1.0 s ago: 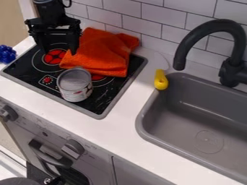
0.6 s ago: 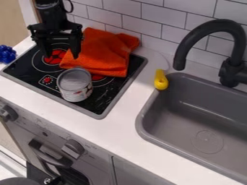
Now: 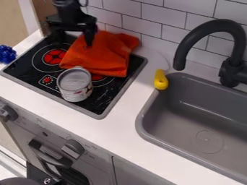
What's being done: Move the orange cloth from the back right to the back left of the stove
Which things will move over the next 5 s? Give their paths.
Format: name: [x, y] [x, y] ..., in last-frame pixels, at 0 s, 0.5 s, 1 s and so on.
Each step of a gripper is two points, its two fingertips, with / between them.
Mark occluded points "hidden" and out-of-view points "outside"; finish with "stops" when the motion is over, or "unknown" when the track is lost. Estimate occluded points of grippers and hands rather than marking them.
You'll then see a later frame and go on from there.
orange cloth: [100, 53] [100, 53] [100, 53] [99, 52] [95, 48] [82, 45] [73, 42] [68, 43] [62, 43] stops
black robot gripper: [59, 44]/[89, 46] [92, 48]/[104, 50] [95, 58]/[99, 59] [94, 58]/[98, 58] [90, 52]/[94, 53] [76, 51]/[80, 51] [66, 48]/[70, 48] [55, 48]/[63, 49] [43, 48]/[55, 50] [37, 40]/[54, 43] [34, 27]/[57, 30]

